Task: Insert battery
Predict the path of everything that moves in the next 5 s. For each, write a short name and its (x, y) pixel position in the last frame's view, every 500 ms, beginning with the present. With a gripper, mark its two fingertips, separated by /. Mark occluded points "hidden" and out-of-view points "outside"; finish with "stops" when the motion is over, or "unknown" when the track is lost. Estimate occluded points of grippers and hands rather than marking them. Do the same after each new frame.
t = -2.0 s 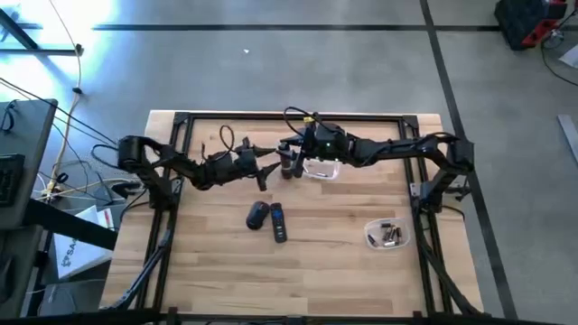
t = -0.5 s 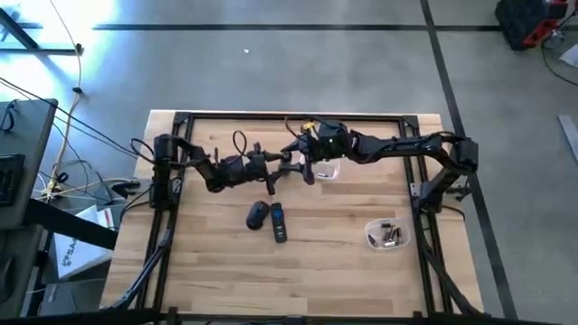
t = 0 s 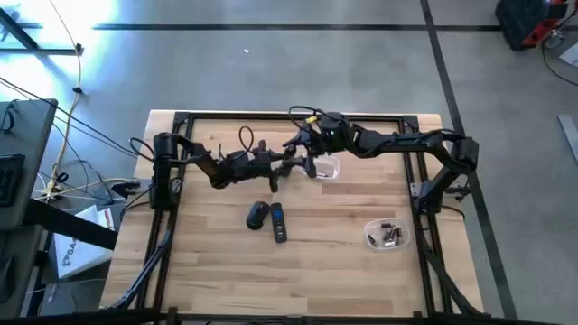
black flashlight body: (287, 163) (287, 165) (288, 164) (286, 162) (280, 164) (277, 170) (280, 177) stops
small black end cap: (291, 151) (289, 152) (294, 181) (298, 206) stops
left gripper: (291, 168)/(288, 157) (292, 172)/(289, 160) (292, 170)/(289, 158) (290, 169)/(287, 158) (283, 171)/(281, 160) (281, 177)/(278, 165) (283, 184)/(281, 172) stops
right gripper: (284, 162)/(282, 146) (284, 163)/(281, 147) (290, 163)/(283, 147) (294, 172)/(288, 155) (297, 196)/(297, 179) (300, 206)/(303, 190) (300, 212)/(299, 197) (298, 212)/(297, 198) stops

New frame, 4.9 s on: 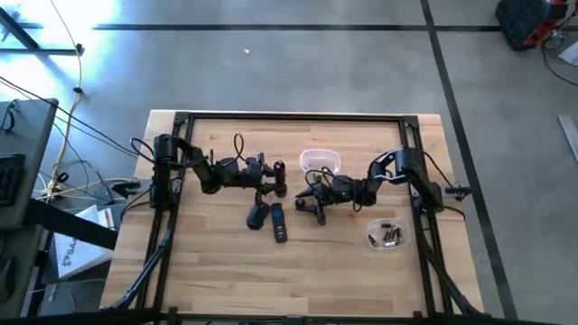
black flashlight body: (280, 180) (280, 180) (280, 180) (280, 180) (280, 184) (281, 191) (282, 195) stops
small black end cap: (300, 202) (300, 202) (300, 202) (298, 201) (292, 194) (284, 183) stops
left gripper: (284, 187)/(282, 173) (284, 187)/(282, 173) (284, 187)/(282, 173) (284, 187)/(282, 173) (284, 191)/(282, 178) (284, 198)/(283, 186) (285, 201)/(284, 189) (287, 202)/(286, 189) (289, 202)/(288, 190) (289, 199)/(287, 186) (290, 196)/(285, 181)
right gripper: (296, 209)/(295, 196) (295, 208)/(295, 197) (295, 208)/(294, 197) (294, 207)/(293, 196) (288, 200)/(287, 189) (280, 189)/(279, 178) (278, 186)/(276, 175) (280, 188)/(276, 177) (281, 190)/(277, 180) (282, 188)/(278, 178) (282, 185)/(278, 175)

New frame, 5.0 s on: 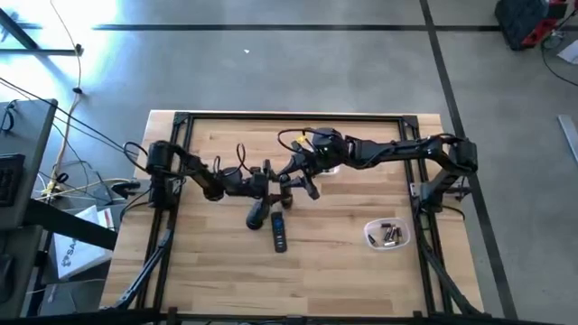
black flashlight body: (286, 193) (286, 193) (286, 191) (288, 194) (290, 196) (291, 197) (293, 197) (295, 192) (297, 184) (299, 174) (297, 168)
small black end cap: (284, 180) (284, 180) (284, 178) (287, 181) (290, 183) (293, 185) (295, 185) (293, 177) (291, 168) (292, 159) (295, 153)
left gripper: (290, 196)/(285, 181) (286, 193)/(283, 181) (286, 190)/(283, 179) (288, 193)/(287, 181) (289, 195)/(290, 184) (291, 197)/(292, 186) (292, 197)/(295, 186) (294, 189)/(295, 178) (296, 179)/(295, 169) (297, 170)/(295, 159) (297, 163)/(296, 153)
right gripper: (282, 185)/(278, 175) (282, 186)/(278, 175) (280, 183)/(276, 173) (284, 188)/(281, 177) (288, 190)/(284, 179) (292, 192)/(287, 181) (294, 192)/(289, 181) (292, 183)/(287, 172) (289, 173)/(285, 162) (289, 164)/(286, 153) (291, 159)/(289, 148)

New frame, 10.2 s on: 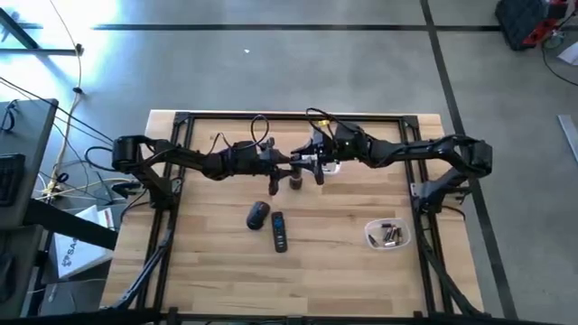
black flashlight body: (296, 173) (296, 177) (297, 176) (300, 178) (301, 183) (304, 188) (306, 194) stops
small black end cap: (296, 157) (297, 162) (299, 162) (300, 164) (302, 169) (305, 175) (309, 182) (312, 186) (311, 183) (309, 180) (308, 180)
left gripper: (299, 172)/(298, 161) (298, 175)/(299, 165) (300, 175)/(299, 164) (300, 177)/(299, 164) (301, 182)/(300, 169) (306, 190)/(305, 177) (312, 200)/(309, 186) (312, 203)/(310, 189) (311, 201)/(309, 186) (301, 193)/(303, 179) (304, 200)/(306, 186)
right gripper: (291, 162)/(291, 152) (292, 168)/(291, 157) (294, 168)/(292, 158) (297, 170)/(294, 160) (300, 175)/(296, 165) (304, 181)/(299, 171) (308, 189)/(303, 178) (311, 194)/(305, 183) (310, 190)/(305, 180) (309, 186)/(303, 176) (308, 186)/(303, 175)

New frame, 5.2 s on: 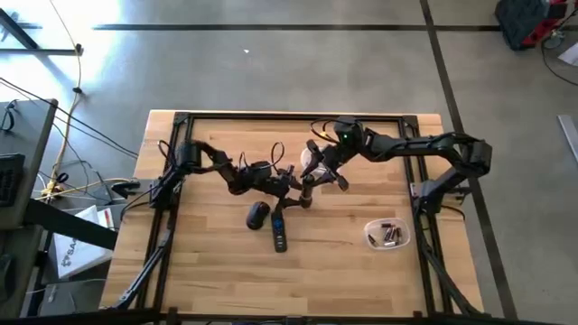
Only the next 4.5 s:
black flashlight body: (307, 193) (310, 194) (310, 194) (310, 194) (310, 193) (310, 191) (310, 190) (310, 190) (308, 188) (306, 178)
small black end cap: (308, 180) (309, 180) (310, 181) (310, 181) (311, 178) (313, 175) (313, 175) (312, 174) (309, 172) (305, 162)
left gripper: (305, 202)/(307, 189) (309, 204)/(310, 190) (312, 206)/(312, 192) (316, 208)/(316, 194) (315, 207)/(315, 193) (313, 205)/(315, 192) (312, 205)/(315, 192) (312, 205)/(315, 191) (314, 203)/(314, 190) (312, 192)/(311, 180)
right gripper: (308, 186)/(303, 175) (309, 187)/(303, 176) (310, 187)/(303, 176) (310, 187)/(303, 176) (310, 184)/(305, 173) (313, 182)/(307, 171) (313, 181)/(307, 171) (312, 181)/(306, 170) (306, 180)/(302, 169) (302, 169)/(299, 158)

